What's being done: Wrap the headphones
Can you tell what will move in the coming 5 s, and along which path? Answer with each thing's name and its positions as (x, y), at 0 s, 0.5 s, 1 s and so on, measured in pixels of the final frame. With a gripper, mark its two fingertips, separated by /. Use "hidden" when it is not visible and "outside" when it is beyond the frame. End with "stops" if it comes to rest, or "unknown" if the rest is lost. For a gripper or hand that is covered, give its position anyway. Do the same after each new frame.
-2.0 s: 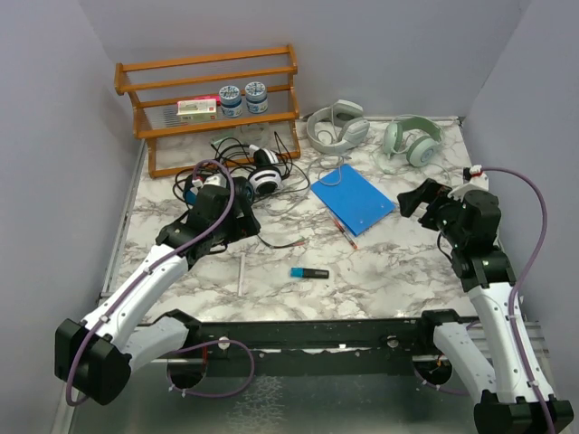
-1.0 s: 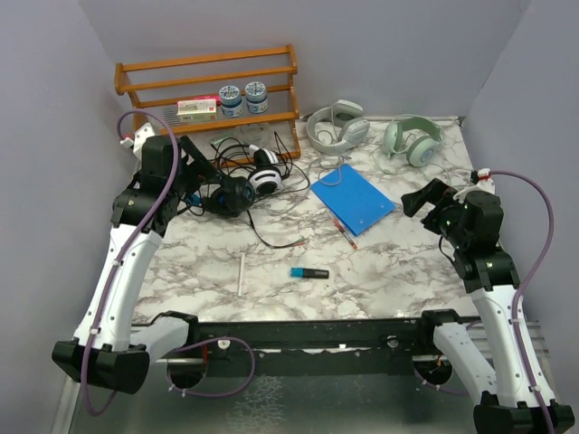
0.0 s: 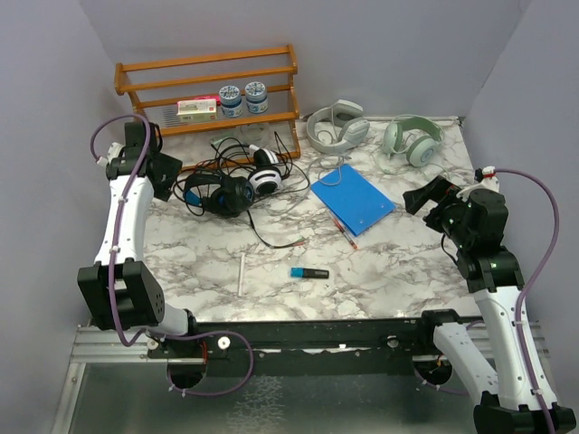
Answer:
black and blue headphones: (218, 193) (220, 209) (236, 223) (239, 248) (235, 256) (235, 256) (238, 252) (255, 236) (269, 226) stops
thin white stick: (242, 274) (242, 274) (242, 274) (242, 274) (242, 274) (242, 274) (242, 273) (248, 268) (263, 259) stops
robot's left gripper: (171, 190)/(178, 171) (179, 211)/(181, 207) (195, 232)/(195, 231) (179, 247)/(198, 220) (175, 258)/(196, 231) (190, 273)/(212, 249) (196, 280)/(216, 261) (224, 252)/(227, 250) (216, 231)/(247, 226) (216, 245)/(246, 239) (227, 250)/(247, 245)
robot's right gripper: (406, 193)/(432, 208) (406, 193)/(431, 208) (400, 195)/(424, 208) (388, 206)/(412, 217) (388, 206)/(411, 218) (388, 206)/(412, 217) (388, 205)/(412, 217) (388, 202)/(412, 213) (389, 200)/(413, 211) stops

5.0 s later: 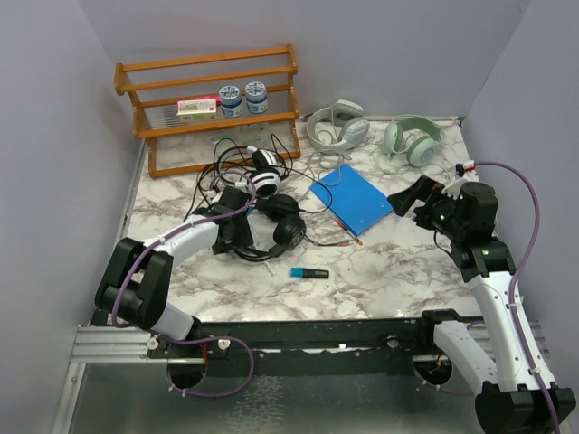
black and blue headphones: (269, 227) (269, 229) (271, 220) (275, 203) (274, 216) (271, 224) (271, 228) stops
robot's left gripper: (227, 250)/(247, 244) (234, 243)/(236, 242) (230, 223)/(232, 222) (239, 202)/(241, 201) (235, 218)/(237, 218) (232, 227)/(234, 227) (231, 226)/(233, 226) (219, 228)/(243, 225) (215, 225)/(247, 227) (223, 222)/(242, 224) (221, 220)/(249, 224)
robot's right gripper: (390, 197)/(415, 208) (390, 197)/(415, 208) (381, 192)/(403, 199) (310, 202)/(333, 191) (290, 204)/(320, 186) (287, 215)/(311, 198) (288, 223)/(307, 209) (298, 223)/(309, 215) stops

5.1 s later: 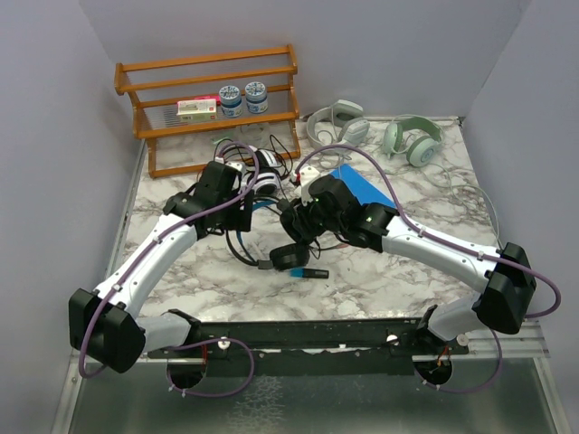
black and blue headphones: (271, 232) (270, 231) (269, 228) (270, 212) (270, 171) (269, 121) (262, 107) (256, 107) (263, 111) (266, 113) (235, 115)
robot's left gripper: (223, 221)/(249, 224) (228, 223)/(235, 225) (228, 224)/(231, 225) (226, 224)/(229, 223) (227, 185)/(230, 185) (221, 130)/(224, 129) (211, 119)/(214, 117) (208, 124)/(210, 123) (222, 134)/(225, 132) (225, 131)/(228, 129) (175, 132)/(178, 130)
robot's right gripper: (296, 223)/(306, 216) (296, 224)/(306, 216) (288, 225)/(315, 206) (327, 217)/(358, 205) (332, 236)/(360, 218) (301, 232)/(324, 208) (287, 179)/(313, 156) (292, 169)/(292, 168) (405, 75)/(406, 75) (329, 185)/(351, 164) (324, 226)/(345, 202)

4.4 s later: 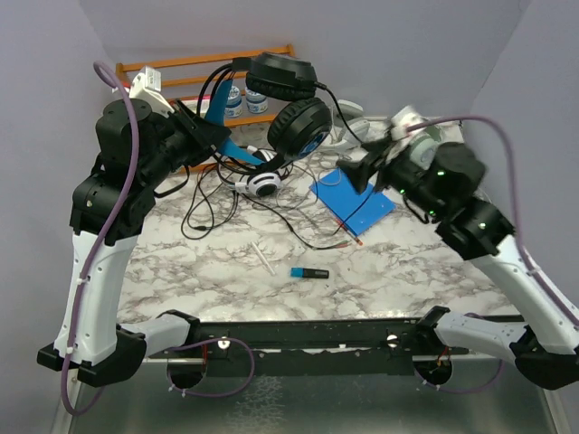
black and blue headphones: (271, 113) (239, 115) (207, 117) (188, 118) (188, 118) (193, 120) (210, 124) (229, 118) (231, 101) (272, 121) (287, 141)
robot's left gripper: (226, 131)/(229, 129) (183, 130)/(186, 128) (144, 142)/(147, 140) (138, 139)/(141, 137) (141, 141)/(144, 139) (147, 143)/(150, 141) (163, 146)/(166, 144) (181, 141)/(184, 138) (179, 121)/(182, 119) (231, 138)/(233, 137) (246, 161)/(249, 159)
robot's right gripper: (339, 162)/(360, 144) (324, 227)/(345, 202) (319, 205)/(345, 192) (305, 188)/(323, 183) (297, 182)/(313, 177) (296, 191)/(305, 188) (321, 169)/(322, 169) (435, 106)/(436, 106) (478, 124)/(479, 125) (381, 181)/(414, 174) (338, 215)/(357, 188)

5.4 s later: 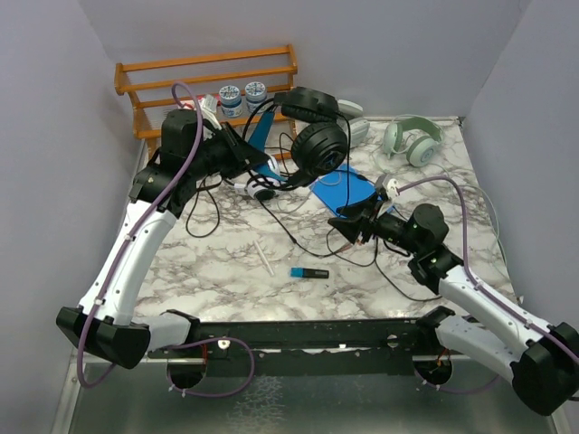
black and blue headphones: (301, 137) (305, 126) (310, 134) (319, 128) (285, 106) (280, 122) (246, 94) (260, 90) (273, 104) (283, 128) (268, 169)
robot's left gripper: (266, 158)/(268, 156) (281, 149)/(282, 148) (289, 163)/(291, 161) (292, 154)/(293, 152) (232, 119)/(235, 117) (217, 121)/(220, 120) (186, 115)/(189, 113) (220, 124)/(223, 122) (240, 142)/(242, 140) (241, 157)/(243, 155) (219, 178)/(222, 177)
robot's right gripper: (329, 220)/(336, 209) (323, 210)/(324, 209) (302, 187)/(303, 187) (276, 238)/(276, 238) (294, 242)/(294, 242) (298, 224)/(299, 224) (300, 272)/(300, 272) (284, 263)/(284, 263) (275, 266)/(276, 266) (258, 254)/(259, 254) (297, 210)/(298, 210)

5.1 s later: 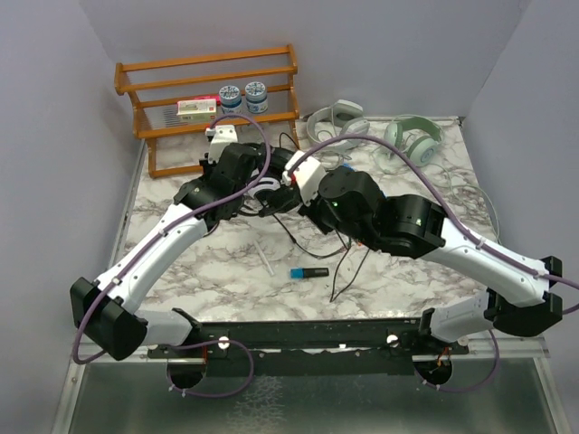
black and blue headphones: (264, 178) (281, 197) (302, 203) (325, 201) (332, 178) (314, 126) (306, 114) (320, 153) (338, 165) (340, 179) (337, 207)
robot's left gripper: (216, 179)/(219, 179) (235, 187)/(238, 188) (259, 201)/(262, 202) (294, 191)/(297, 192) (308, 175)/(310, 175) (291, 129)/(293, 128) (264, 129)/(266, 128) (285, 166)/(288, 165) (298, 173)/(300, 172) (299, 181)/(301, 180) (297, 212)/(300, 211)
robot's right gripper: (306, 202)/(306, 201) (325, 161)/(325, 160) (327, 152)/(330, 150) (313, 181)/(315, 179) (305, 200)/(312, 190) (314, 231)/(316, 229) (323, 229)/(338, 214) (297, 207)/(308, 187) (268, 201)/(270, 177) (283, 165)/(283, 164) (334, 110)/(334, 110)

